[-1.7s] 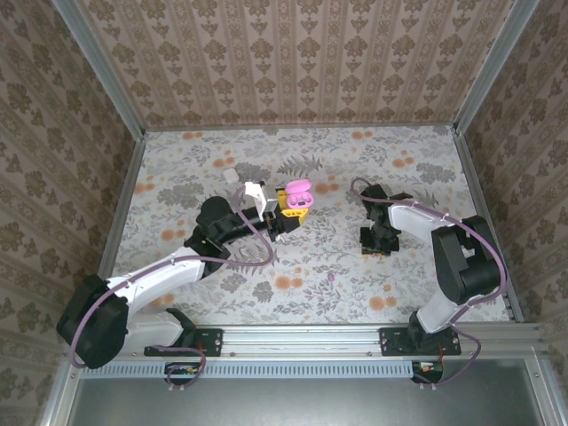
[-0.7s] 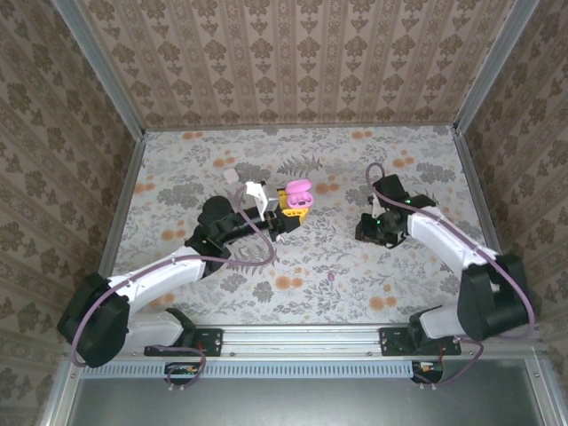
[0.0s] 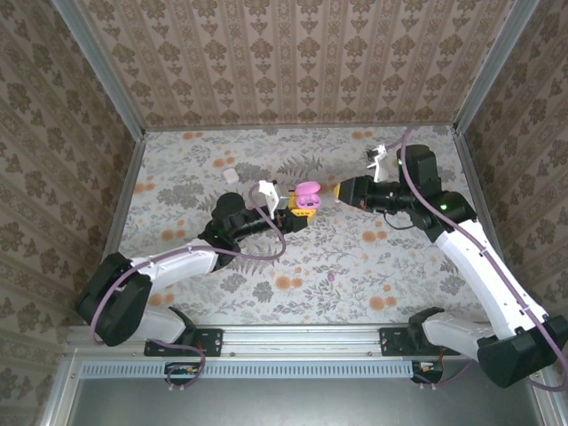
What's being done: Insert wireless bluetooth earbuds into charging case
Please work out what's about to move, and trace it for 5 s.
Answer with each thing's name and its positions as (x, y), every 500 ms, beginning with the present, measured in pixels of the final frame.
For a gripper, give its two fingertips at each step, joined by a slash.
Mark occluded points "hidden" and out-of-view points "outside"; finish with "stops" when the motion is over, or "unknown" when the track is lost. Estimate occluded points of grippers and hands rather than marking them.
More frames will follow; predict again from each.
pink charging case: (307, 196) (308, 196) (309, 196) (309, 196) (309, 196) (309, 196) (309, 194) (304, 196) (296, 198) (292, 198) (291, 197)
pink earbud: (336, 200) (327, 202) (317, 205) (316, 205) (316, 205) (316, 204) (316, 202) (310, 202) (302, 204) stops
robot's left gripper: (312, 199)/(316, 210) (314, 202)/(318, 212) (315, 200)/(319, 211) (315, 201)/(319, 211) (316, 199)/(319, 210) (316, 200)/(319, 210) (316, 199)/(319, 210) (311, 201)/(315, 211) (298, 200)/(303, 211) stops
robot's right gripper: (334, 191)/(339, 192) (319, 192)/(323, 192) (317, 195)/(321, 195) (316, 195)/(321, 194) (315, 194)/(319, 193) (315, 194)/(321, 193) (316, 193)/(324, 191) (342, 199)/(353, 199) (340, 261)/(350, 263) (323, 265)/(333, 265) (322, 270)/(332, 270)

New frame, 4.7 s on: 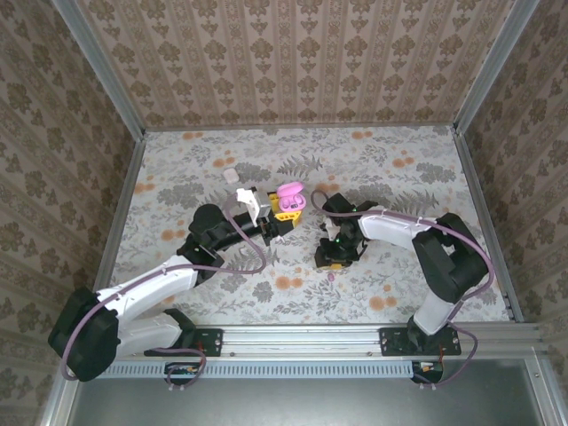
robot's right gripper: (320, 266)/(330, 266) (326, 275)/(336, 274) (329, 279)/(340, 279) (330, 278)/(340, 277) (330, 285)/(341, 282) (330, 283)/(341, 281) (329, 284)/(340, 282) (330, 286)/(341, 283) (332, 284)/(341, 282) (331, 279)/(341, 276) (329, 273)/(344, 272)

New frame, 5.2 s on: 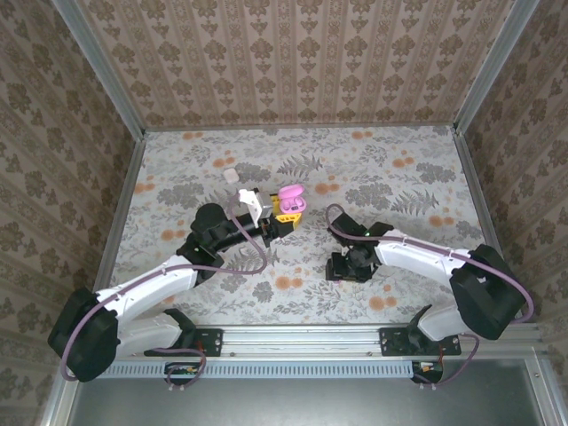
pink charging case: (292, 200) (291, 199) (291, 199) (291, 199) (290, 198) (291, 198) (294, 198) (302, 201) (307, 199) stops
pink earbud: (298, 205) (298, 204) (298, 204) (297, 204) (297, 203) (297, 203) (300, 204) (308, 207) (312, 205) hidden hidden
robot's left gripper: (296, 202)/(301, 213) (295, 201)/(300, 212) (295, 201)/(300, 212) (295, 201)/(300, 212) (294, 200)/(300, 211) (294, 200)/(299, 211) (297, 201)/(302, 212) (304, 204)/(310, 213) (310, 201)/(316, 211) stops
robot's right gripper: (331, 277)/(346, 278) (325, 281)/(338, 283) (327, 282)/(339, 285) (324, 275)/(336, 276) (324, 270)/(334, 270) (326, 271)/(334, 271) (330, 265)/(336, 265) (334, 221)/(341, 221) (318, 203)/(324, 203) (308, 199)/(315, 199) (308, 196)/(315, 196)

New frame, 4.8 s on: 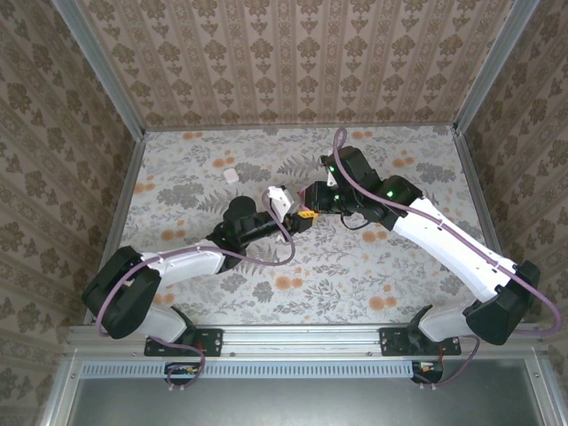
robot's right gripper: (308, 197)/(315, 197) (305, 197)/(312, 197) (303, 197)/(312, 197) (306, 198)/(315, 198) (306, 197)/(315, 197) (326, 184)/(335, 185) (314, 178)/(327, 182) (309, 184)/(322, 188) (311, 194)/(318, 201) (311, 195)/(314, 200) (312, 190)/(315, 196)

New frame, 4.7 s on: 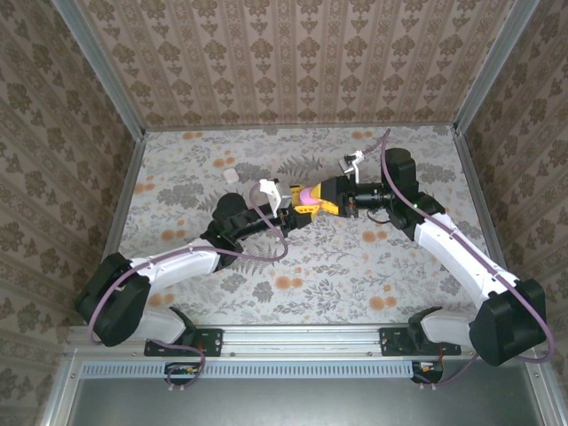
pink charging case: (311, 196) (311, 196) (319, 199) (334, 205) (326, 210) stops
robot's left gripper: (315, 194)/(320, 205) (315, 194)/(320, 204) (309, 190)/(320, 213) (269, 184)/(292, 207) (235, 190)/(264, 203) (231, 190)/(260, 203) (232, 189)/(261, 202) (232, 190)/(260, 202) (230, 186)/(257, 189) (213, 182)/(237, 177) (219, 176)/(240, 173)
robot's right gripper: (312, 193)/(315, 200) (313, 191)/(315, 195) (324, 188)/(326, 193) (336, 200)/(341, 205) (328, 205)/(333, 209) (328, 204)/(334, 208) (328, 205)/(334, 209) (329, 207)/(338, 213) (334, 207)/(346, 214) (342, 206)/(355, 213) (352, 211)/(365, 217)

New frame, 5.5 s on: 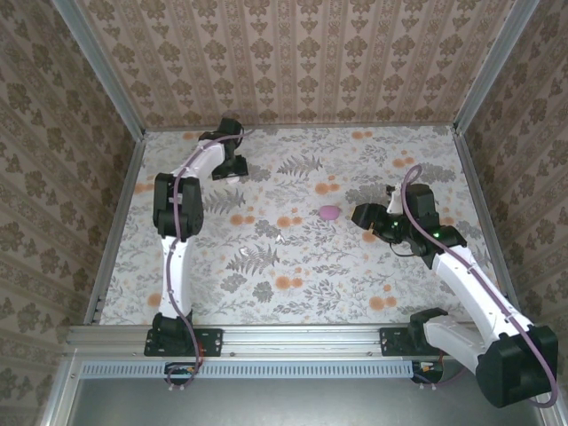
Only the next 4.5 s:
white charging case: (232, 177) hidden hidden hidden hidden hidden hidden hidden (319, 217) (318, 211)
robot's left gripper: (223, 176)/(241, 173) (226, 177)/(239, 176) (233, 187)/(246, 188) (274, 195)/(286, 202) (309, 222)/(314, 237) (315, 219)/(317, 237) (316, 221)/(318, 239) (315, 221)/(317, 239) (298, 201)/(309, 234) (292, 202)/(298, 220)
robot's right gripper: (353, 214)/(366, 221) (354, 218)/(367, 225) (354, 220)/(367, 227) (356, 220)/(369, 228) (350, 214)/(360, 221) (332, 214)/(339, 218) (317, 224)/(323, 226) (316, 227)/(319, 227) (322, 221)/(324, 220) (324, 210)/(325, 206)

